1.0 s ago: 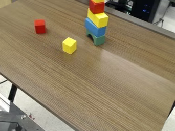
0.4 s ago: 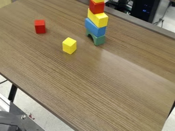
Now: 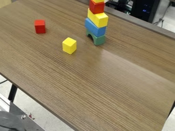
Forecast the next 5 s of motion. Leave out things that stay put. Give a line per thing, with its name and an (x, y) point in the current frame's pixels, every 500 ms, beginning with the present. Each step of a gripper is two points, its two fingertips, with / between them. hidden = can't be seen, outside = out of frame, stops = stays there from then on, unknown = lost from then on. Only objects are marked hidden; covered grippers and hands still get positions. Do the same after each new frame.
yellow cube: (98, 0) (98, 0) (98, 0) (98, 0) (98, 0) (97, 0) (97, 0) hidden hidden (40, 16) (35, 23)
black robot gripper: outside outside outside outside outside outside outside outside outside (33, 17)/(48, 19) (28, 25)/(43, 27)

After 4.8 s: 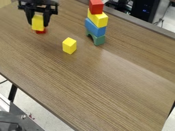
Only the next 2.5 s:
yellow cube: (38, 23) (33, 23) (35, 19) (36, 19) (37, 18) (38, 18)
black robot gripper: (31, 24)/(45, 26) (26, 26)/(41, 26) (28, 22)/(42, 22) (29, 22)/(44, 22) (30, 21)/(44, 21) (31, 21)/(45, 21)

